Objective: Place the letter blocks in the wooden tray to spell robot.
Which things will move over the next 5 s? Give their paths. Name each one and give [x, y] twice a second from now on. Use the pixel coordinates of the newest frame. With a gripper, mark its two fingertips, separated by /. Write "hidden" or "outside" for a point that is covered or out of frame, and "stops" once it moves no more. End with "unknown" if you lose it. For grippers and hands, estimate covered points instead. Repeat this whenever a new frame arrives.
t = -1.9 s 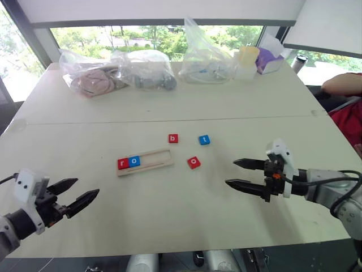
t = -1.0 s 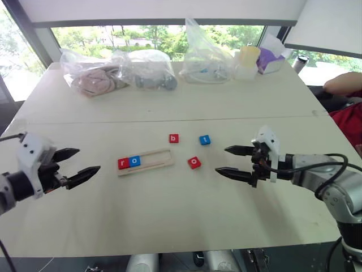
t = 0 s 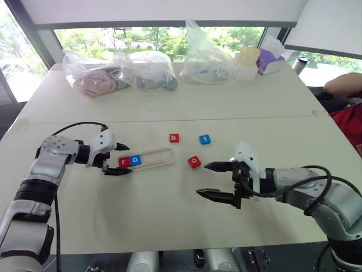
wooden tray: [147, 160] [147, 163] [156, 173] [157, 175] [151, 176] [150, 176] [150, 176] [147, 177] stops
red letter r block: [124, 162] [125, 166] [134, 171] [136, 173] [131, 174] [130, 174] [130, 174] [126, 175] stops
blue letter o block: [135, 160] [137, 164] [148, 171] [149, 173] [145, 174] [144, 174] [144, 174] [140, 174] stops
red letter b block: [174, 138] [173, 138] [174, 138] [173, 138] [168, 138] [181, 133] [198, 126] [209, 153] [222, 150] [218, 158] [210, 167]
red letter o block: [194, 162] [193, 162] [194, 162] [193, 162] [188, 162] [187, 162] [187, 162] [184, 162] stops
blue letter t block: [205, 139] [204, 139] [205, 139] [203, 139] hidden hidden [197, 139] [194, 138] stops
left gripper: [130, 149]/[132, 171] [133, 156]/[134, 179] [141, 163]/[139, 184] [143, 164]/[139, 187] [112, 151]/[117, 172] [113, 144]/[121, 166] [122, 140]/[134, 163] [133, 138]/[143, 160] [130, 137]/[140, 159] [126, 139]/[136, 161] [123, 141]/[133, 163]
right gripper: [204, 166]/[196, 191] [206, 164]/[197, 188] [208, 163]/[198, 187] [207, 157]/[196, 179] [176, 135]/[163, 147] [183, 126]/[171, 135] [200, 121]/[191, 130] [213, 148]/[201, 155] [228, 140]/[214, 150] [230, 144]/[214, 156] [218, 151]/[203, 170]

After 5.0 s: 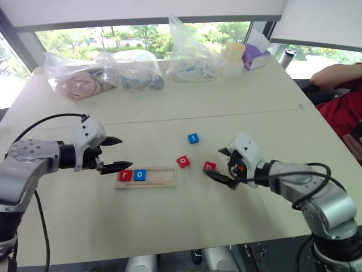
red letter b block: [210, 167] [191, 164] [173, 161] [159, 163] [153, 168] [147, 173] stops
red letter o block: [183, 162] hidden hidden hidden hidden hidden hidden hidden [181, 161] [195, 162] [212, 163]
left gripper: [123, 141]/[133, 163] [114, 153]/[123, 176] [105, 164]/[113, 189] [98, 176]/[106, 201] [99, 174]/[108, 198] [100, 171]/[110, 195] [103, 165]/[114, 189] [108, 159]/[119, 182] [113, 155]/[123, 178] [117, 155]/[127, 178] [122, 153]/[131, 176]
right gripper: [218, 151]/[203, 170] [198, 151]/[187, 168] [177, 152]/[172, 166] [162, 156]/[160, 169] [156, 161]/[154, 174] [150, 167]/[148, 180] [163, 160]/[156, 174] [179, 152]/[169, 166] [190, 147]/[177, 162] [200, 152]/[189, 165] [216, 156]/[207, 167]

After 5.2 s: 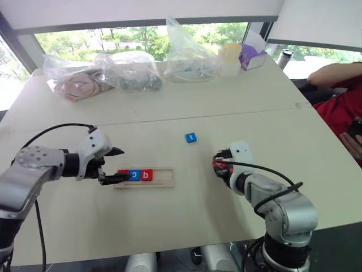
red letter o block: [218, 164] [217, 164] [217, 164] [217, 161] [215, 162] [215, 168] [208, 165] [184, 165] [164, 174] [160, 174] [157, 174]
left gripper: [124, 152]/[132, 176] [125, 150]/[132, 174] [125, 152]/[130, 177] [118, 159]/[127, 182] [116, 158]/[126, 182] [117, 155]/[126, 179] [117, 156]/[126, 179] [113, 162]/[122, 186] [107, 171]/[117, 195] [108, 170]/[120, 193] [110, 169]/[122, 192]
right gripper: [222, 158]/[214, 167] [222, 156]/[216, 173] [223, 154]/[221, 180] [216, 155]/[220, 180] [213, 154]/[215, 180] [211, 157]/[213, 182] [208, 156]/[205, 175] [186, 159]/[182, 171] [166, 167]/[162, 180] [162, 167]/[158, 180] [160, 159]/[154, 174]

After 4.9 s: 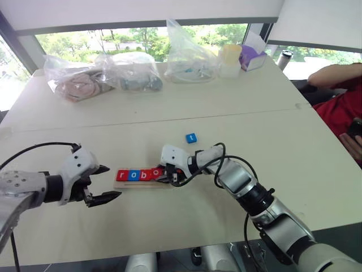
blue letter t block: [191, 138] hidden [190, 138] [188, 138] [212, 159] [209, 159] [200, 163] [186, 167] [172, 172] [172, 175] [168, 174]
left gripper: [110, 169]/[122, 193] [110, 168]/[122, 190] [120, 134]/[137, 154] [126, 136]/[141, 155] [136, 142]/[149, 162] [135, 142]/[148, 163] [132, 150]/[143, 171] [128, 158]/[136, 181] [123, 166]/[130, 191] stops
right gripper: [159, 167]/[154, 180] [163, 128]/[154, 150] [194, 130]/[180, 138] [191, 133]/[183, 141] [217, 153]/[206, 162] [219, 134]/[204, 147] [214, 132]/[199, 148] [194, 147]/[186, 162] [175, 162]/[173, 177] [173, 168]/[172, 182] [170, 166]/[168, 182]

